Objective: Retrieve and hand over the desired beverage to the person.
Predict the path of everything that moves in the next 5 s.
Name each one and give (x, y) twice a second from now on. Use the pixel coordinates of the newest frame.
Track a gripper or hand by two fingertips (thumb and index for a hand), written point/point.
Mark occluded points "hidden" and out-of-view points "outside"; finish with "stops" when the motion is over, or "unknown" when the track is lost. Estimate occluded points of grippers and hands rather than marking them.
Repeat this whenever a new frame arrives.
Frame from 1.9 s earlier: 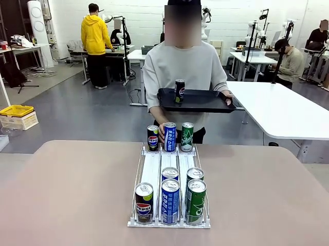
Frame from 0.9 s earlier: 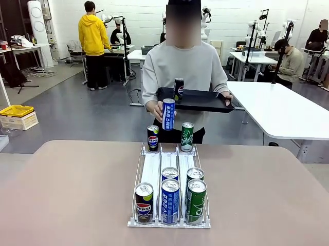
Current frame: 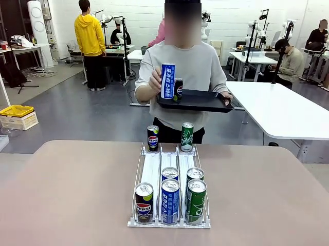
blue Pocari Sweat can: (168, 81) (172, 70) (170, 87) (168, 105) (169, 124) (170, 135) hidden hidden hidden hidden hidden
black serving tray: (194, 101) (193, 100) (196, 100) (198, 100) (200, 99) (199, 99) (191, 101) (181, 103) (172, 105) stops
human hand on the left: (173, 75)/(161, 74) (178, 67)/(165, 63) (176, 84)/(164, 81) (174, 101)/(162, 99) (175, 119)/(163, 120) (175, 128)/(163, 132) outside outside outside outside outside
human hand on the right: (231, 97)/(226, 105) (231, 97)/(226, 105) (233, 97)/(228, 104) (235, 96)/(230, 103) (235, 96)/(231, 102) (234, 96)/(230, 103) (227, 97)/(222, 104) (216, 99)/(211, 106) (208, 101)/(202, 108) stops
robot's left gripper: outside outside outside outside outside (116, 143)/(89, 129) (159, 197)/(126, 179) (186, 170)/(153, 163) (187, 171)/(155, 165) (186, 178)/(154, 171) (188, 186)/(156, 182)

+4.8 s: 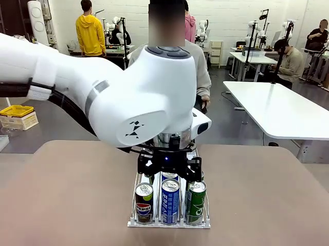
blue Pocari Sweat can: (170, 202) (170, 202) (170, 202) (170, 202) (170, 202) (170, 202) (170, 202) (170, 202) (170, 201) (173, 191) (183, 156)
blue Pocari Sweat can: (170, 189) (170, 189) (170, 189) (170, 189) (170, 189) (170, 189) (170, 189) (170, 189) (170, 189) (169, 193) (167, 202)
human hand on the right: (209, 101)/(203, 108) (211, 100)/(205, 107) (213, 99)/(207, 107) (213, 99)/(207, 107) (214, 99)/(208, 107) (214, 99)/(208, 107) (215, 99)/(209, 107) (215, 99)/(209, 107) (216, 99)/(210, 107) (216, 98)/(210, 106) (215, 95)/(209, 103)
robot's left gripper: (187, 187)/(154, 181) (186, 184)/(155, 182) (187, 186)/(157, 184) (186, 187)/(156, 185) (186, 187)/(156, 185) (186, 188)/(156, 186) (184, 188)/(158, 186) (181, 190)/(162, 190) (180, 191)/(162, 190) (184, 180)/(165, 179) (195, 142)/(174, 141)

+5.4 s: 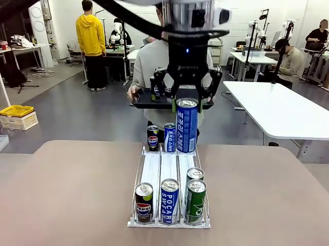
blue Pocari Sweat can: (187, 126) (185, 112) (186, 115) (186, 115) (186, 115) (182, 108) (176, 97) (177, 105) (176, 113) (174, 113) (172, 114)
black serving tray: (172, 98) (169, 99) (166, 111) (165, 124) stops
black Pepsi can: (155, 89) (150, 89) (145, 98) (142, 110) stops
human hand on the left: (133, 91)/(131, 101) (124, 94)/(129, 99) (114, 104)/(120, 111) (107, 116)/(115, 124) (105, 117)/(113, 125) stops
human hand on the right: (214, 94)/(208, 101) (215, 95)/(208, 101) (219, 105)/(212, 114) (223, 114)/(215, 127) (222, 112)/(214, 128) (223, 110)/(214, 127) (224, 110)/(216, 128) (225, 113)/(216, 129) stops
robot's left gripper: (199, 109)/(176, 109) (196, 96)/(174, 96) (198, 98)/(176, 98) (197, 97)/(175, 98) (198, 97)/(176, 98) (198, 94)/(176, 95) (183, 80)/(164, 81) (188, 92)/(171, 93) (184, 101)/(168, 102) (182, 100)/(166, 101) (179, 101)/(163, 101)

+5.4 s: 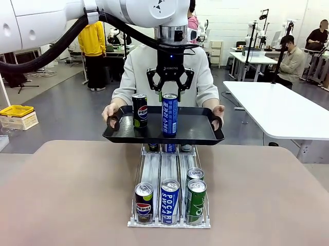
blue Pocari Sweat can: (170, 114) (170, 114) (170, 113) (170, 113) (188, 102) (205, 91) (228, 87) (243, 87) (255, 89) (266, 94) (275, 98)
black serving tray: (163, 126) (164, 125) (164, 124) (164, 123) (181, 113) (197, 102) (219, 97) (235, 97) (248, 99) (261, 103) (271, 107)
black Pepsi can: (140, 111) (140, 111) (141, 110) (141, 109) (160, 100) (179, 92) (205, 89) (228, 91) (246, 96) (262, 102) (274, 106)
human hand on the left: (104, 118)/(113, 126) (106, 117)/(114, 125) (107, 116)/(114, 125) (108, 115)/(115, 124) (132, 106)/(138, 116) (157, 97)/(161, 108) (189, 96)/(193, 106) (223, 102)/(225, 108) (250, 108)/(250, 112) (271, 113)/(270, 118) (286, 117)/(286, 122)
human hand on the right: (223, 113)/(215, 128) (223, 111)/(215, 127) (222, 109)/(214, 126) (222, 107)/(214, 126) (225, 96)/(223, 113) (228, 85)/(232, 100) (237, 83)/(244, 93) (240, 83)/(247, 90) (245, 85)/(248, 91) (251, 91)/(250, 95) (257, 95)/(254, 98)
robot's left gripper: (181, 99)/(160, 99) (184, 95)/(158, 95) (185, 95)/(158, 96) (191, 79)/(161, 82) (117, 48)/(89, 49) (58, 93)/(35, 94) (57, 102)/(33, 104) (57, 103)/(33, 104) (9, 68)/(10, 72) outside outside

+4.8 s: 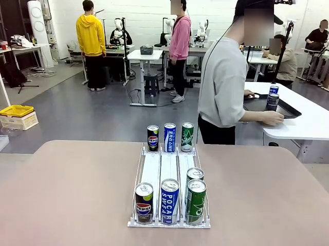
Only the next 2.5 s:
blue Pocari Sweat can: (272, 97) (278, 99) (284, 102) (289, 104) stops
black serving tray: (269, 106) (275, 108) (280, 110) (285, 112) stops
black Pepsi can: (271, 105) (278, 107) (284, 109) (289, 111) stops
human hand on the left: (284, 116)/(283, 121) (290, 118)/(290, 124) (296, 120)/(298, 127) (301, 121)/(304, 129) stops
human hand on the right: (254, 94)/(252, 97) (260, 96)/(256, 99) (265, 98)/(261, 101) (269, 100)/(264, 103) stops

